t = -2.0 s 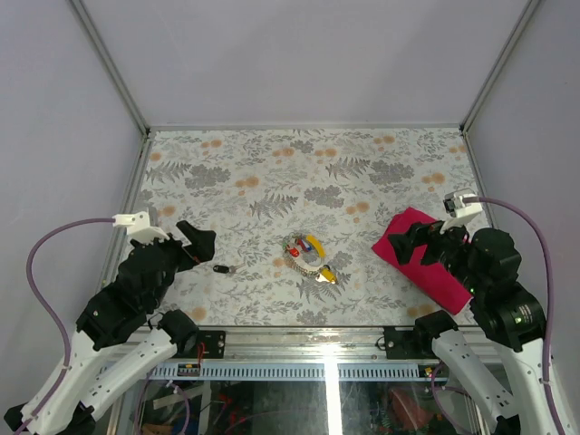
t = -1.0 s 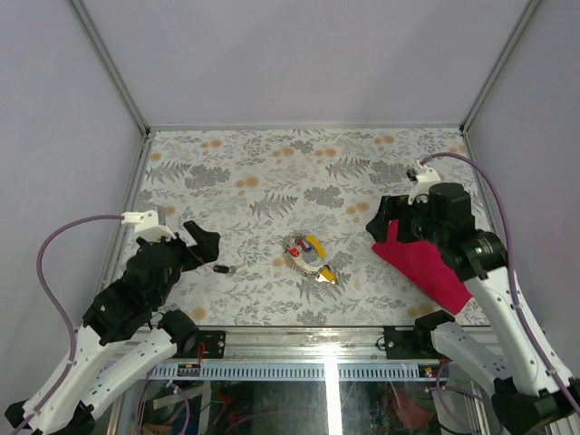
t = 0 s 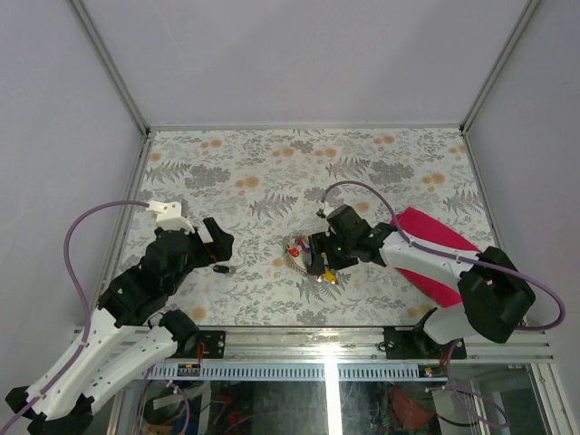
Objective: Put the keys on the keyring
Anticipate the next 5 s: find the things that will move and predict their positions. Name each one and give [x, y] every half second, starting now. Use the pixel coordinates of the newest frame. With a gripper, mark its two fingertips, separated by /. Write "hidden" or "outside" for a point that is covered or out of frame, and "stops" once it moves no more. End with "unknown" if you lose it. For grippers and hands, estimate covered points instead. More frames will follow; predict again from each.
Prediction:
large keyring with coloured key tags: [307, 256] [306, 255] [306, 250] [307, 242] [309, 242] [309, 242] [309, 242] [309, 242] [311, 242] [325, 240] [320, 241]
robot's left gripper: [199, 241]/[232, 236] [199, 241]/[232, 236] [203, 240]/[236, 237] [225, 235]/[257, 236] [278, 233]/[303, 241] [300, 235]/[321, 244] [281, 238]/[303, 246] [279, 238]/[301, 246] [275, 237]/[298, 245] [280, 227]/[304, 240] [299, 234]/[321, 254]
robot's right gripper: [313, 272]/[333, 266] [297, 292]/[318, 286] [297, 274]/[324, 271] [312, 236]/[335, 237] [350, 231]/[371, 235] [353, 257]/[364, 261] [326, 251]/[333, 253] [323, 248]/[329, 250] [327, 249]/[327, 249] [331, 228]/[331, 228] [333, 225]/[333, 225]

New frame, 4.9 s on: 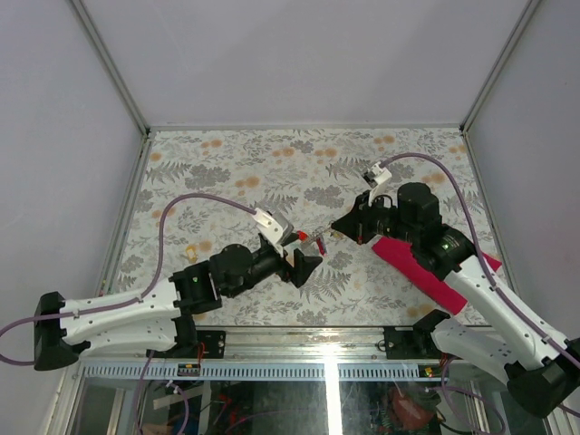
large keyring with coloured key tags: [318, 239] [331, 249] [330, 248] [328, 247] [324, 244] [320, 246] [317, 249] [316, 246] [313, 245] stops
robot's left gripper: [300, 236]/[321, 256] [306, 226]/[326, 244] [312, 226]/[329, 240] [321, 227]/[331, 237] [329, 225]/[336, 231] [327, 230]/[329, 232] [320, 239]/[322, 241] [319, 239]/[320, 242] [312, 236]/[314, 239] stops
robot's right gripper: [333, 225]/[333, 225] [330, 225]/[330, 225] [330, 227]/[330, 227] [331, 227]/[331, 227] [330, 229]/[330, 229] [334, 230]/[340, 222] [350, 230]/[357, 217] [345, 223]/[351, 215] [322, 235]/[327, 231] [317, 232]/[320, 230] [314, 233]/[317, 231]

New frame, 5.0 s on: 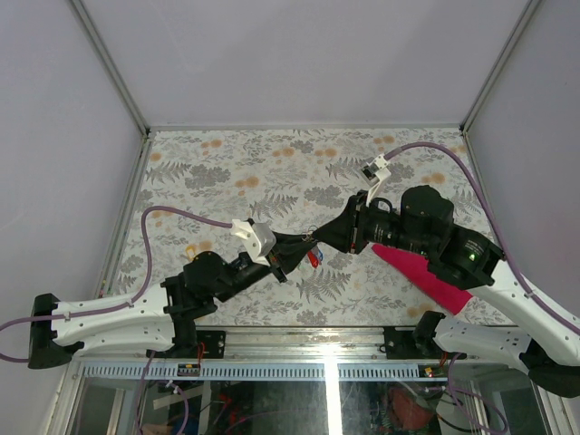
large keyring with coloured key tags: [312, 246] [312, 246] [311, 246] [312, 250] [311, 248] [323, 261] [327, 281] [329, 281] [329, 265] [327, 245] [328, 247]
robot's left gripper: [314, 238]/[316, 240] [315, 238]/[317, 241] [314, 238]/[316, 241] [313, 237]/[318, 245] [306, 238]/[313, 252] [306, 245]/[313, 260] [309, 245]/[315, 261] [311, 242]/[319, 261] [294, 231]/[304, 251] [309, 231]/[324, 252] [309, 231]/[323, 251]
robot's right gripper: [314, 233]/[317, 231] [314, 233]/[316, 232] [312, 233]/[312, 233] [314, 232]/[314, 232] [318, 231]/[318, 231] [329, 238]/[329, 238] [333, 261]/[333, 261] [325, 262]/[325, 262] [328, 241]/[328, 241] [329, 227]/[329, 227] [329, 225]/[329, 225]

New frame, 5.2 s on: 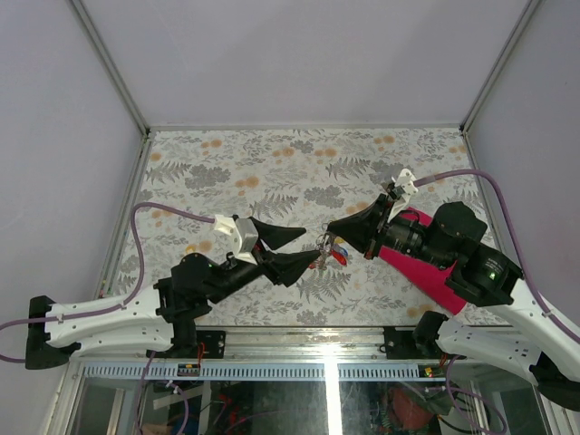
large keyring with coloured key tags: [328, 248] [327, 252] [323, 259] [321, 260] [321, 258] [322, 257] [323, 257] [323, 258] [324, 256] [323, 263] [322, 278]
robot's left gripper: [308, 232]/[320, 251] [314, 231]/[327, 252] [305, 239]/[316, 268] [301, 235]/[311, 258] [304, 237]/[310, 255] [312, 245]/[317, 257] [317, 245]/[320, 254] [318, 247]/[321, 256] [319, 253]/[320, 254] [318, 250]/[318, 251] [319, 256]/[319, 256]
robot's right gripper: [330, 225]/[330, 225] [330, 223]/[330, 223] [329, 236]/[329, 236] [329, 237]/[329, 237] [327, 236]/[327, 236] [327, 236]/[327, 236] [327, 236]/[327, 236] [327, 236]/[327, 236] [326, 236]/[326, 236] [326, 237]/[327, 233] [338, 248]/[342, 230]

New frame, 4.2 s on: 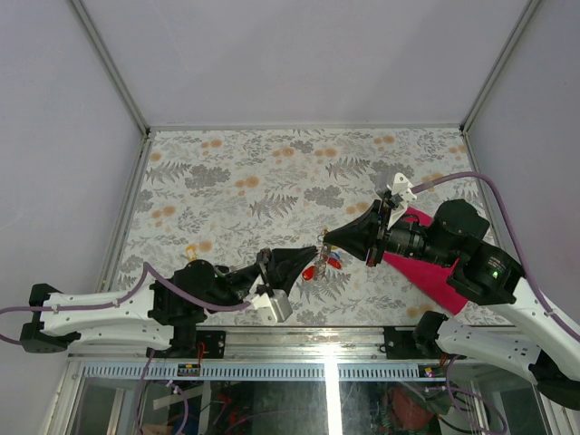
large keyring with coloured key tags: [324, 256] [323, 270] [322, 285] [321, 292] [322, 291] [322, 292] [319, 286] [321, 285] [325, 289] stops
robot's left gripper: [318, 251]/[319, 252] [318, 250]/[318, 250] [324, 267]/[324, 268] [326, 279]/[326, 279] [326, 281]/[326, 281] [313, 270]/[315, 280] [307, 262]/[312, 276] [312, 274]/[314, 282] [323, 280]/[324, 288] [321, 275]/[322, 286] [326, 278]/[327, 285]
robot's right gripper: [326, 236]/[326, 236] [330, 238]/[333, 227] [335, 263]/[336, 245] [331, 279]/[330, 268] [325, 276]/[325, 274] [325, 278]/[325, 278] [326, 273]/[326, 273] [328, 269]/[328, 269] [326, 273]/[326, 273] stops

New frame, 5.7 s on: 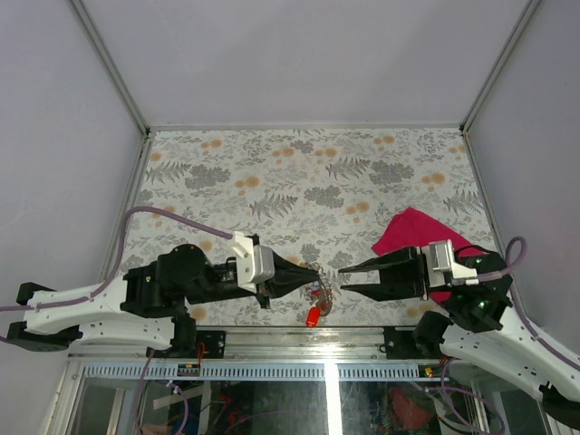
robot's left gripper: [321, 276]/[321, 276] [323, 278]/[323, 278] [322, 279]/[322, 280] [322, 279]/[322, 279] [303, 265]/[306, 280] [300, 265]/[303, 280] [308, 266]/[311, 280] [319, 266]/[322, 279] [326, 269]/[328, 281] [329, 273]/[331, 281] [330, 277]/[331, 278]
robot's right gripper: [340, 283]/[339, 269] [333, 276]/[333, 263] [326, 280]/[325, 269] [321, 278]/[321, 277] [326, 279]/[326, 279] [329, 274]/[329, 274] [327, 268]/[327, 268] [328, 268]/[328, 268] [330, 269]/[330, 269] [330, 272]/[330, 272] [330, 275]/[330, 275]

